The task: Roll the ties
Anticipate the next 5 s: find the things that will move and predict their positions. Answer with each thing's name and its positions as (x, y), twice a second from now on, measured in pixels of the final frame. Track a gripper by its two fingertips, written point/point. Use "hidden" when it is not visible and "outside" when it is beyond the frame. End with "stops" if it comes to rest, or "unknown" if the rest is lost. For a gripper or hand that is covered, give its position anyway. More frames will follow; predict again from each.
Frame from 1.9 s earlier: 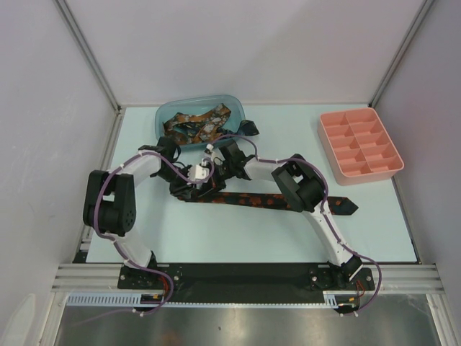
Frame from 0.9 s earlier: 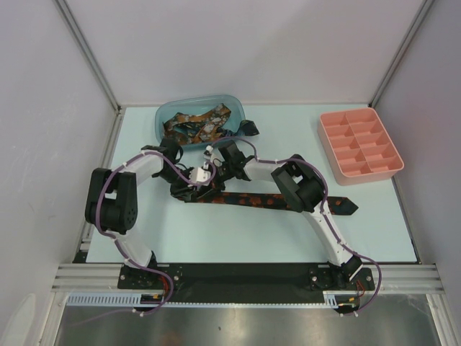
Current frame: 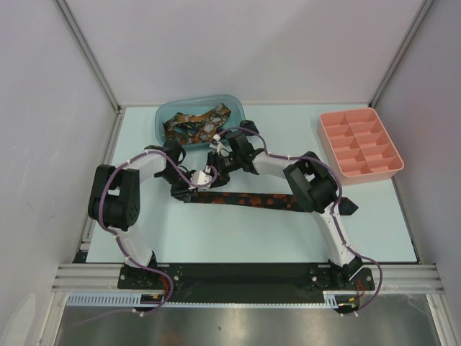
robot's left gripper: (191, 195)/(190, 201) (191, 195)/(190, 201) (191, 195)/(190, 201) (191, 192)/(188, 206) (187, 187)/(186, 202) (200, 188)/(199, 197) (206, 194)/(205, 201) (206, 196)/(205, 202) (206, 196)/(205, 201) (206, 196)/(204, 201) (203, 187)/(201, 202)
robot's right gripper: (198, 186)/(203, 189) (198, 193)/(202, 196) (194, 193)/(197, 195) (202, 197)/(202, 197) (207, 199)/(207, 199) (207, 199)/(207, 199) (207, 199)/(207, 199) (213, 188)/(215, 190) (208, 190)/(212, 194) (208, 194)/(208, 195) (217, 198)/(217, 198)

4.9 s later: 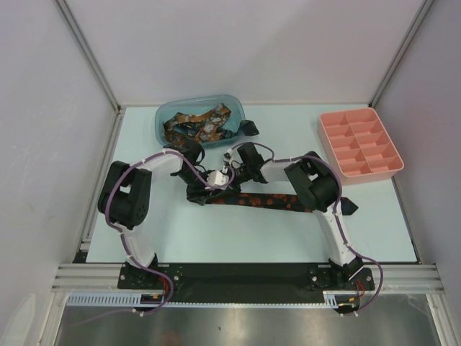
black tie with orange flowers: (277, 202) (281, 202) (283, 203) (283, 203) (283, 203) (284, 203) (287, 203) stops
robot's left gripper: (206, 193)/(204, 205) (203, 185)/(202, 201) (216, 191)/(215, 198) (218, 197)/(216, 203) (218, 197)/(217, 202) (218, 192)/(216, 207) (219, 191)/(217, 203) (234, 193)/(233, 201) (233, 197)/(231, 203) stops
robot's right gripper: (213, 197)/(213, 197) (219, 198)/(219, 198) (219, 199)/(219, 199) (223, 200)/(224, 200) (223, 195)/(227, 198) (229, 200)/(229, 200) (233, 202)/(233, 202) (233, 202)/(233, 202) (234, 202)/(236, 203) (235, 194)/(239, 197) (237, 198)/(237, 198)

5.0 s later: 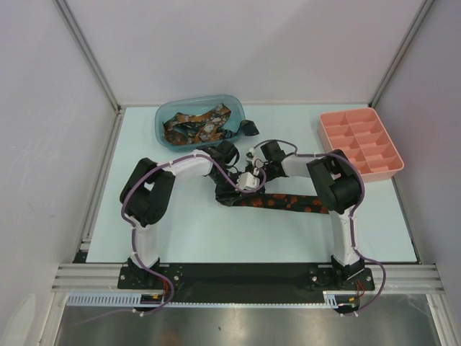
black tie with orange flowers: (289, 203) (292, 203) (295, 203) (296, 203) (296, 203) (296, 203) (297, 203) (299, 203) stops
robot's left gripper: (233, 195)/(231, 206) (230, 190)/(230, 205) (241, 193)/(240, 201) (244, 195)/(243, 202) (244, 198)/(243, 204) (244, 198)/(243, 204) (244, 194)/(241, 210) (246, 193)/(245, 205) (259, 195)/(258, 203) (261, 199)/(260, 206) (261, 199)/(260, 207)
robot's right gripper: (237, 198)/(237, 198) (244, 199)/(244, 199) (244, 199)/(244, 199) (245, 199)/(246, 199) (251, 194)/(255, 197) (248, 194)/(252, 196) (254, 198)/(254, 198) (257, 201)/(257, 201) (258, 201)/(258, 201) (265, 202)/(267, 203) (260, 196)/(264, 199)

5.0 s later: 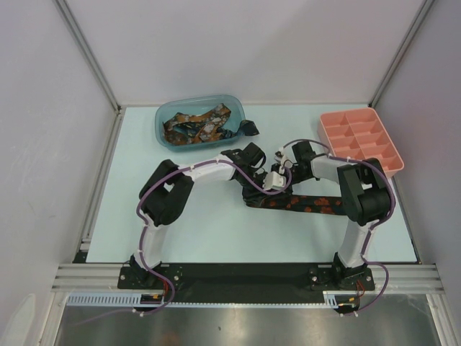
black tie with orange flowers: (302, 204) (302, 204) (302, 204) (303, 204) (303, 204) (302, 204) (297, 204) stops
robot's left gripper: (261, 199)/(260, 207) (261, 200)/(260, 208) (261, 200)/(260, 208) (255, 195)/(254, 212) (259, 192)/(259, 208) (266, 197)/(265, 206) (251, 197)/(251, 211) (248, 197)/(248, 207) (256, 200)/(257, 207) (259, 203)/(259, 210) (259, 203)/(259, 210)
robot's right gripper: (260, 196)/(264, 199) (263, 199)/(263, 199) (261, 199)/(264, 200) (268, 200)/(268, 200) (272, 203)/(272, 203) (266, 204)/(266, 204) (254, 205)/(254, 205) (254, 205)/(254, 205) (254, 205)/(254, 205) (264, 202)/(269, 205) (261, 202)/(263, 203)

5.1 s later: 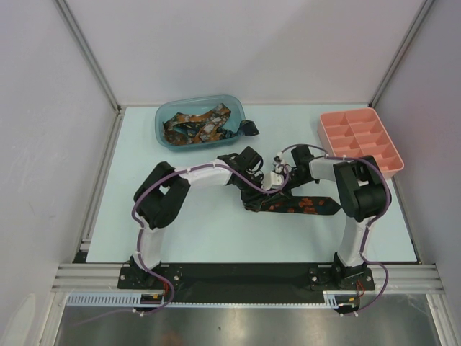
robot's left gripper: (259, 202)/(259, 210) (256, 197)/(259, 213) (261, 193)/(264, 209) (262, 201)/(263, 208) (262, 201)/(263, 209) (262, 199)/(263, 212) (266, 195)/(268, 214) (271, 201)/(272, 209) (268, 201)/(268, 209) (266, 199)/(267, 212) (266, 192)/(268, 212)
robot's right gripper: (261, 202)/(262, 203) (268, 203)/(268, 203) (271, 204)/(271, 204) (267, 205)/(267, 205) (270, 199)/(275, 203) (268, 202)/(268, 202) (276, 206)/(276, 206) (276, 206)/(276, 206) (271, 195)/(276, 198) (270, 201)/(270, 201) (283, 204)/(283, 204)

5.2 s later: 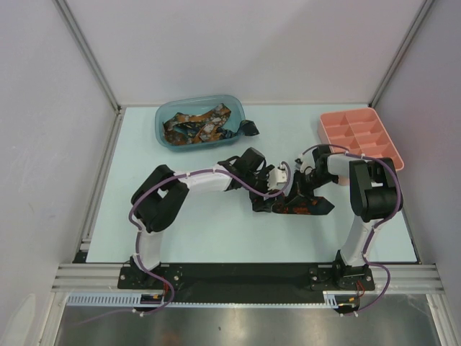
black tie with orange flowers: (299, 205) (300, 205) (280, 207) stops
robot's left gripper: (270, 191)/(272, 211) (277, 199)/(278, 211) (256, 204)/(256, 214) (256, 204)/(256, 214) (255, 204)/(256, 214) (262, 194)/(264, 215) (276, 198)/(278, 216) (267, 205)/(267, 214) (265, 204)/(265, 213) (262, 199)/(263, 217) (272, 191)/(273, 213)
robot's right gripper: (285, 205)/(285, 205) (283, 205)/(283, 205) (263, 206)/(264, 207) (263, 196)/(269, 199) (263, 204)/(263, 204) (275, 205)/(275, 205) (280, 207)/(280, 207) (277, 201)/(280, 202) (269, 203)/(275, 206) (274, 207)/(274, 207) (285, 211)/(285, 211)

